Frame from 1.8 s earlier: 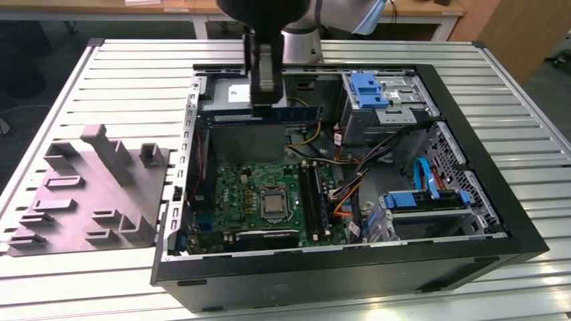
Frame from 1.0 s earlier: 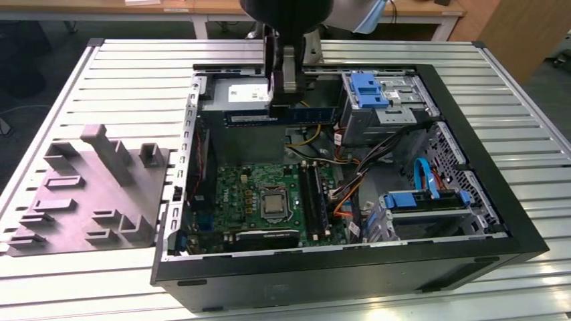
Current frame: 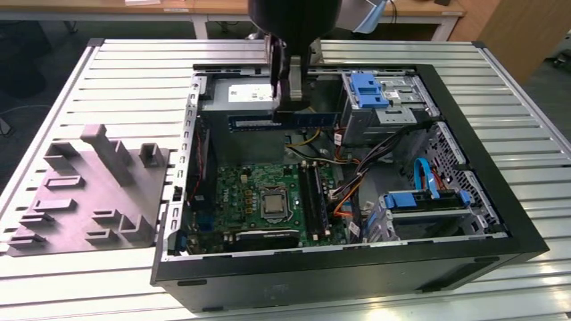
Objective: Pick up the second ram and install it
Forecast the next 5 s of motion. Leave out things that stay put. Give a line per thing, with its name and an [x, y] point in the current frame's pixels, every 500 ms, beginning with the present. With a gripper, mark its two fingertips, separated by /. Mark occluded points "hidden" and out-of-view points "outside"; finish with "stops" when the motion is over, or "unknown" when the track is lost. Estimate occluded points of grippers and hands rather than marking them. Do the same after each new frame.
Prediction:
blue RAM stick: [284, 121] [284, 123] [285, 124] [285, 125] [285, 127] [285, 131] [286, 134] [286, 136] [288, 138] [290, 141] [291, 143]
gripper: [282, 127]/[282, 128] [284, 132]/[284, 133] [284, 133]/[284, 134] [283, 131]/[284, 132] [284, 132]/[284, 133] [284, 136]/[284, 137] [284, 140]/[284, 141] [285, 141]/[285, 142] [287, 143]/[287, 144] [289, 145]/[289, 146] [292, 146]/[292, 147]

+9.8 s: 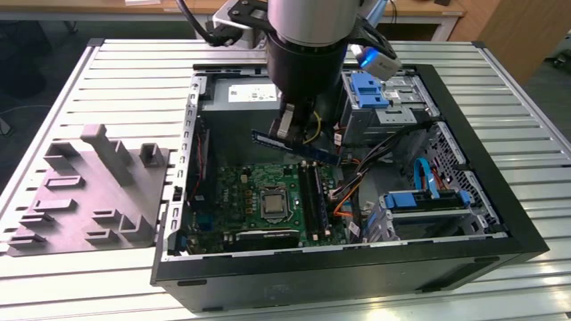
blue RAM stick: [295, 148] [296, 148] [297, 149] [298, 150] [298, 151] [299, 152] [300, 154] [301, 156] [301, 158] stops

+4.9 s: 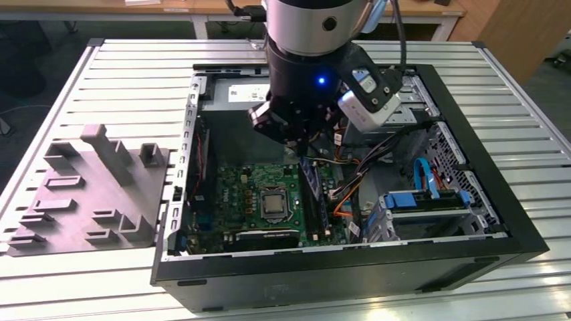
blue RAM stick: [302, 160] [302, 161] [302, 162] [302, 162] [302, 163] [304, 164] [308, 166] [308, 169] [308, 173] [307, 176] [308, 179]
gripper: [302, 157]/[301, 157] [303, 158]/[301, 158] [303, 159]/[302, 159] [303, 159]/[302, 159] [303, 159]/[302, 160] [305, 159]/[303, 160] [308, 160]/[307, 160] [308, 162]/[307, 162] [308, 166]/[307, 166] [308, 169]/[307, 169] [308, 172]/[307, 172]

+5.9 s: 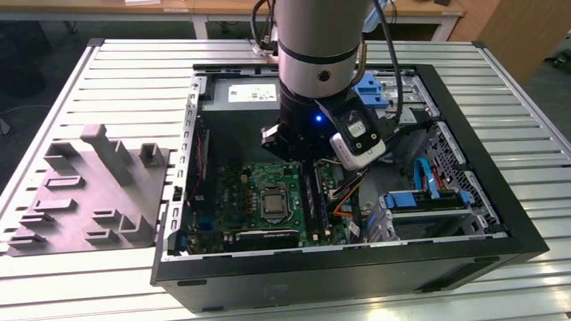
blue RAM stick: [309, 182] [311, 185] [311, 187] [311, 189] [311, 191] [311, 194] stops
gripper: [309, 175]/[308, 176] [312, 177]/[311, 177] [313, 180]/[312, 180] [313, 183]/[312, 183] [313, 185]/[312, 185] [314, 188]/[313, 188] stops

